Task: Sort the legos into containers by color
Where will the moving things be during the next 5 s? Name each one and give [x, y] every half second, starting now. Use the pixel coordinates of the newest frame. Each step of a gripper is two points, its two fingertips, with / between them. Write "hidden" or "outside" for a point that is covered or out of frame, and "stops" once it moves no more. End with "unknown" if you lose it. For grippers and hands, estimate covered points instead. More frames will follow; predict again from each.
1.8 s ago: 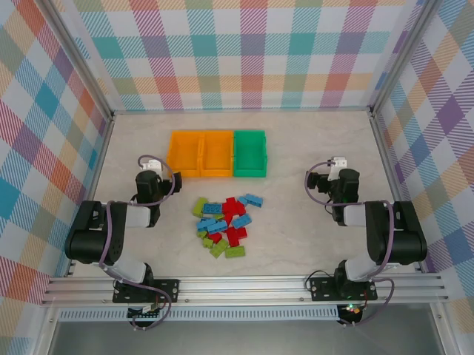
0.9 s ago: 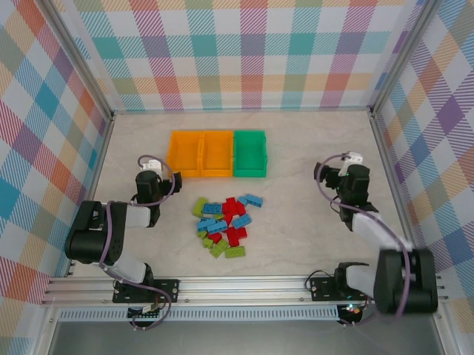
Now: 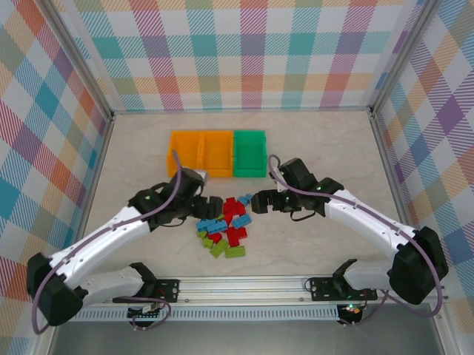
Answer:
robot's left gripper: [193, 200]/[217, 204] [200, 211]/[226, 214] [205, 207]/[222, 208] [200, 183]/[216, 183] [174, 147]/[189, 142] [172, 144]/[191, 139] [182, 177]/[205, 189] [185, 202]/[205, 223] [188, 200]/[208, 220] [179, 196]/[202, 211] [174, 197]/[199, 208]
robot's right gripper: [254, 206]/[277, 204] [254, 203]/[277, 201] [254, 202]/[278, 201] [254, 201]/[278, 201] [255, 199]/[279, 199] [255, 201]/[278, 200] [237, 209]/[253, 208] [240, 209]/[247, 208] [242, 184]/[248, 183] [249, 146]/[256, 145] [250, 149]/[262, 147]

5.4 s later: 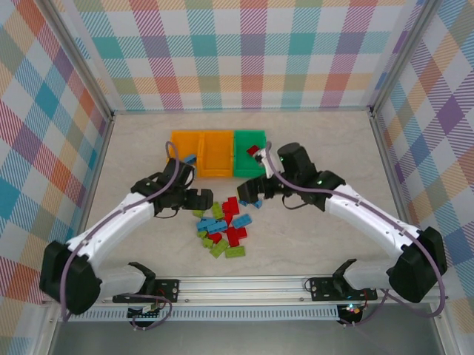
green lego brick: [200, 206] [200, 206] [201, 207] [212, 164] [220, 152] [220, 157] stops
blue lego brick: [217, 227] [217, 227] [217, 227] [217, 227] [217, 227] [217, 227] [217, 227] [217, 227] [223, 224] [232, 219] [238, 214]
robot's left gripper: [181, 198]/[207, 200] [193, 202]/[209, 202] [198, 201]/[206, 201] [211, 145]/[219, 144] [211, 149]/[221, 148] [207, 140]/[220, 139] [197, 198]/[211, 202] [188, 223]/[205, 228] [189, 224]/[204, 229] [206, 217]/[218, 221] [213, 205]/[227, 212]
robot's right gripper: [237, 191]/[255, 182] [232, 214]/[249, 205] [231, 210]/[249, 201] [236, 197]/[257, 189] [247, 200]/[268, 194] [245, 200]/[267, 195] [240, 199]/[263, 193] stops

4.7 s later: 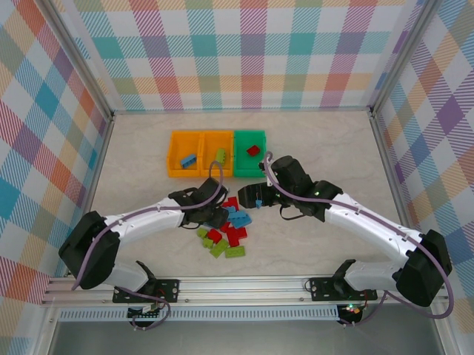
blue lego brick: [236, 216] [240, 213] [243, 213] [243, 209] [238, 209] [237, 209] hidden [184, 145] [185, 147] [189, 149] [189, 149]
robot's left gripper: [212, 212]/[222, 216] [213, 202]/[232, 211] [224, 198]/[244, 200] [227, 199]/[235, 199] [227, 203]/[237, 203] [232, 206]/[246, 207] [232, 200]/[238, 201] [181, 141]/[187, 139] [175, 142]/[190, 138] [182, 172]/[203, 184] [178, 205]/[194, 226]
robot's right gripper: [240, 196]/[263, 191] [240, 196]/[263, 191] [244, 193]/[267, 189] [256, 191]/[280, 190] [259, 189]/[283, 190] [272, 189]/[296, 196] [265, 190]/[287, 195] [257, 191]/[277, 194] [258, 195]/[278, 198] [233, 206]/[247, 205] [230, 207]/[242, 206]

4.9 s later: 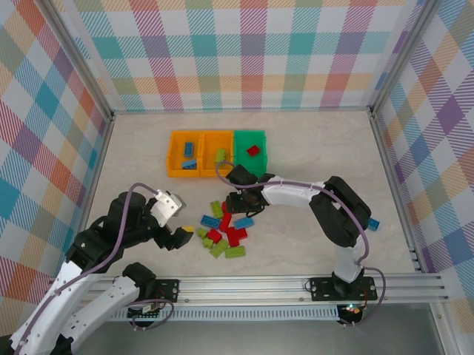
green lego brick: [217, 210] [215, 209] [215, 209] [215, 209] [215, 209] [215, 210] [214, 210] [207, 202] [215, 156] [218, 148] [218, 149]
robot's left gripper: [176, 207]/[193, 227] [184, 204]/[200, 225] [192, 204]/[207, 229] [182, 197]/[201, 220] [183, 200]/[208, 195] [195, 218]/[212, 204] [205, 212]/[218, 202] [201, 206]/[207, 202] [206, 144]/[212, 142] [205, 139]/[218, 134] [183, 161]/[201, 164]
robot's right gripper: [231, 208]/[243, 207] [232, 206]/[241, 206] [249, 167]/[255, 168] [245, 148]/[257, 149] [246, 158]/[265, 158] [254, 196]/[272, 193] [254, 193]/[273, 192] [252, 197]/[269, 194] [250, 198]/[268, 195] [253, 197]/[271, 194] [244, 201]/[264, 198]

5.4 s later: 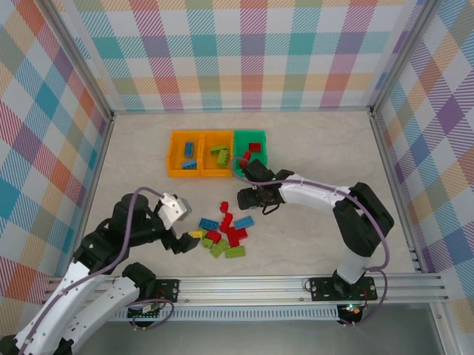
blue lego brick: [253, 199] hidden [205, 149] [196, 153] [184, 160] stops
robot's left gripper: [187, 207]/[202, 232] [193, 208]/[206, 236] [164, 188]/[190, 204] [129, 188]/[160, 185] [125, 188]/[156, 184] [133, 188]/[163, 186] [174, 196]/[198, 190] [212, 201]/[230, 200] [222, 205]/[229, 205] [237, 168]/[242, 168] [246, 147]/[257, 148]
robot's right gripper: [244, 202]/[264, 199] [251, 203]/[258, 202] [231, 168]/[237, 167] [189, 147]/[193, 145] [186, 151]/[201, 146] [196, 156]/[215, 142] [220, 174]/[239, 155] [248, 215]/[269, 199] [258, 221]/[280, 208] [267, 206]/[293, 196] [294, 198]/[323, 200]

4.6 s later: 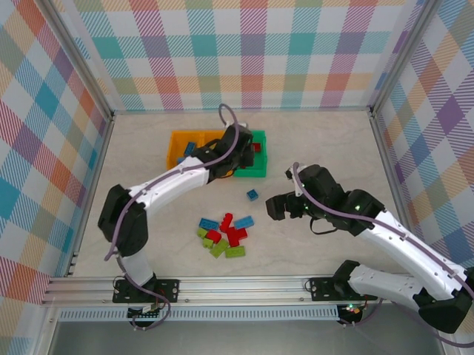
blue lego brick: hidden hidden [369, 222] [369, 222] [369, 222] [364, 206] [287, 174] [217, 162] [187, 151] [184, 151] [182, 151]
robot's left gripper: [243, 151]/[248, 151] [245, 145]/[258, 146] [224, 142]/[243, 144] [214, 167]/[239, 172] [217, 173]/[242, 180] [200, 174]/[224, 190] [162, 177]/[193, 186] [143, 197]/[173, 193] [139, 196]/[168, 190] [138, 195]/[167, 189] [174, 196]/[200, 195]
robot's right gripper: [270, 203]/[297, 195] [304, 196]/[332, 203] [345, 199]/[364, 222] [372, 209]/[377, 235] [368, 216]/[369, 232] [366, 210]/[368, 218] [276, 165]/[283, 167] [211, 160]/[217, 159] [181, 141]/[192, 136] [187, 154]/[201, 147] [217, 152]/[234, 137]

